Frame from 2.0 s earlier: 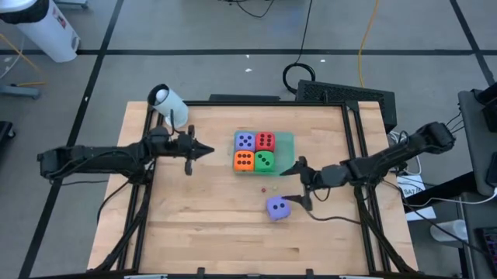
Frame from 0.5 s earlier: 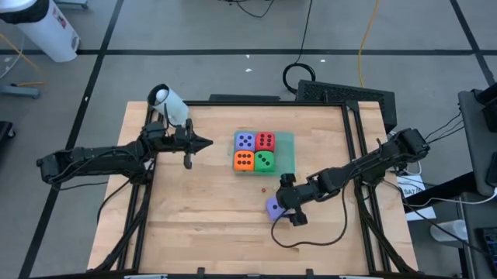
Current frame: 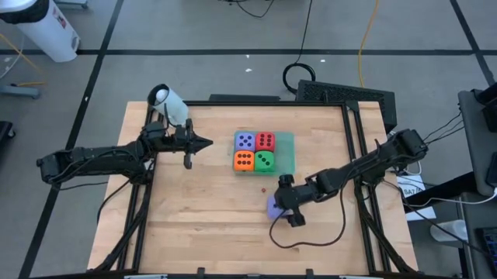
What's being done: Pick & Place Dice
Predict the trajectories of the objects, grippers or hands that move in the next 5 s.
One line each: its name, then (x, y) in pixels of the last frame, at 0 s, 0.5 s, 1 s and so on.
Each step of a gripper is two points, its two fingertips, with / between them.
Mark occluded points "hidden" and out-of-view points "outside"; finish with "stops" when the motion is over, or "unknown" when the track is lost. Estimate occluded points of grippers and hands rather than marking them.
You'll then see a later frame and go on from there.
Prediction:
large purple die: (278, 207) (278, 205) (277, 205) (278, 193) (278, 180) (280, 167) (284, 159) stops
robot's right gripper: (279, 215)/(274, 194) (274, 213)/(274, 192) (276, 214)/(278, 193) (278, 217)/(278, 196) (274, 215)/(273, 196) (282, 173)/(285, 154) (284, 168)/(285, 149) (286, 169)/(285, 151) (283, 171)/(282, 150) (281, 170)/(280, 149) (276, 171)/(276, 150)

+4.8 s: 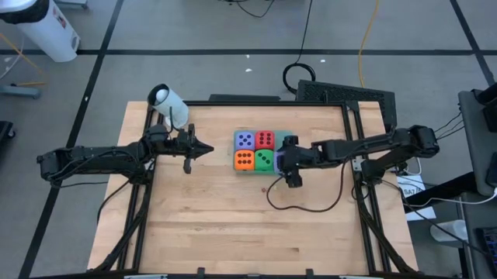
large purple die: (283, 161) (284, 160) (284, 160) (284, 160) (281, 168) (279, 173) (278, 173) (278, 173) (278, 173) (277, 175) (277, 178)
large red die: (264, 140) (264, 140) (264, 140) (264, 140) (264, 147) (264, 150) stops
large green die: (264, 160) (264, 160) (264, 160) (264, 160) (260, 166) (258, 170) stops
green plastic tray: (263, 152) (263, 152) (263, 152) (263, 152) (262, 158) (261, 161) stops
robot's right gripper: (278, 173)/(276, 152) (275, 152)/(279, 135) (277, 154)/(278, 153) (282, 155)/(282, 155) (280, 157)/(280, 157) (275, 159)/(275, 159) (273, 177)/(273, 177) (277, 182)/(277, 182) (279, 185)/(279, 185) (269, 173)/(269, 173) (277, 161)/(277, 161)

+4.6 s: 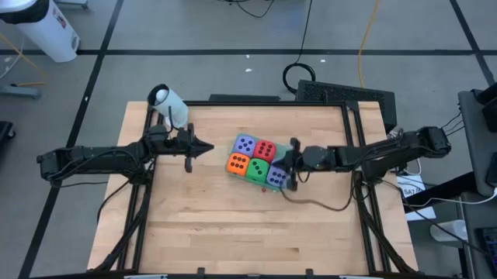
large purple die: (277, 176) (276, 178) (275, 180) (274, 189) (277, 194) (277, 196) (276, 196) (273, 198) (276, 197) (275, 198) (271, 202)
large purple die: (245, 146) (246, 146) (248, 146) (253, 151) (256, 154) (256, 155) (256, 155) (256, 154) (256, 155) stops
large red die: (264, 151) (265, 153) (266, 155) (270, 162) (273, 166) (273, 167) (273, 167) (273, 167) (273, 167) (273, 168) (272, 172)
large green die: (257, 170) (256, 171) (256, 172) (256, 179) (259, 182) (259, 183) (259, 183) (258, 183) (259, 183) (258, 185) (256, 187)
green plastic tray: (260, 162) (260, 163) (261, 165) (263, 172) (266, 175) (266, 176) (266, 176) (265, 176) (266, 176) (265, 178) (264, 180)
tiny red die: (263, 190) (262, 191) (261, 192) (258, 199) (257, 200) (256, 201) (256, 201) (256, 201) (256, 201) (255, 202) (252, 205)
tiny pale green die: (274, 193) (273, 196) (272, 198) (268, 206) (266, 208) (266, 208) (265, 208) (264, 208) (265, 209) (263, 210) (260, 213)
robot's left gripper: (214, 147)/(214, 148) (212, 151)/(213, 152) (222, 156)/(223, 157) (234, 162)/(234, 163) stops
robot's right gripper: (271, 164)/(271, 164) (277, 161)/(277, 161) (283, 166)/(283, 166) (276, 179)/(276, 179) (273, 181)/(273, 181) (272, 185)/(272, 185) (271, 196)/(271, 196) (276, 197)/(276, 197) (267, 200)/(267, 200) (275, 193)/(275, 193) (272, 201)/(272, 201)

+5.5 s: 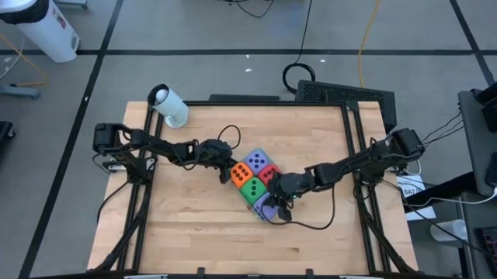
large purple die: (266, 206) (264, 208) (266, 206) (274, 202) (276, 195) (275, 184) (274, 175) (277, 169) (280, 164) stops
large purple die: (257, 161) (258, 163) (258, 161) (258, 160) (255, 155) (249, 149) (244, 143) (243, 144) stops
large red die: (270, 176) (270, 177) (271, 176) (274, 173) (272, 166) (267, 158) (263, 150) (262, 147) (260, 144) stops
large orange die: (241, 174) (240, 174) (241, 173) (244, 173) (242, 170) (239, 165) stops
large green die: (253, 190) (252, 191) (253, 189) (259, 187) (259, 182) (256, 175) (254, 168) (257, 166) (259, 163) stops
green plastic tray: (262, 184) (262, 185) (262, 184) (266, 181) (265, 176) (261, 168) (258, 161) (259, 158) stops
robot's left gripper: (238, 164)/(238, 164) (238, 164)/(238, 164) (239, 162)/(240, 163) (239, 163)/(239, 164) (239, 160)/(239, 161) (236, 158)/(236, 159) (230, 153)/(231, 154) (230, 153)/(230, 154) (229, 151)/(229, 152) (227, 154)/(227, 154) (211, 150)/(211, 150)
robot's right gripper: (274, 203)/(274, 203) (274, 203)/(274, 203) (271, 199)/(271, 199) (274, 197)/(274, 197) (300, 211)/(300, 211) (288, 193)/(288, 193) (285, 167)/(285, 167) (287, 153)/(287, 153) (291, 152)/(291, 152) (292, 157)/(292, 157) (301, 158)/(301, 158)

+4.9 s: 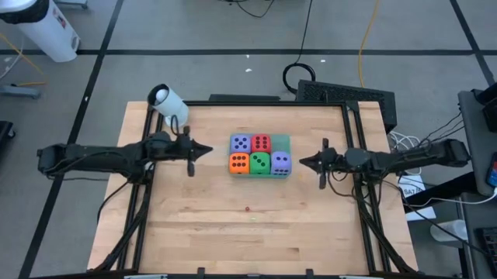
robot's left gripper: (213, 149)/(213, 149) (205, 145)/(205, 145) stops
robot's right gripper: (300, 160)/(300, 160) (303, 155)/(303, 155) (303, 155)/(303, 155) (305, 169)/(306, 168) (306, 177)/(310, 169) (301, 181)/(305, 169) (299, 183)/(301, 171) (299, 181)/(300, 174) stops

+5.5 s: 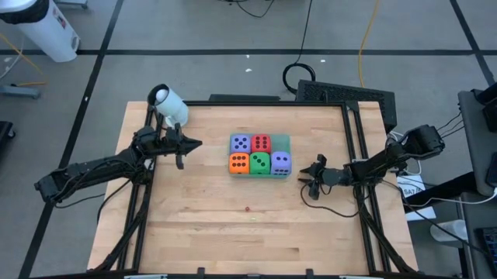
robot's right gripper: (297, 178)/(299, 171) (297, 178)/(299, 172) (295, 175)/(295, 173) (294, 171)/(294, 169) (304, 165)/(304, 163) (304, 166)/(304, 163) (294, 152)/(294, 149) (277, 139)/(278, 137) (275, 137)/(277, 134) (275, 131)/(280, 123) (274, 138)/(276, 133)

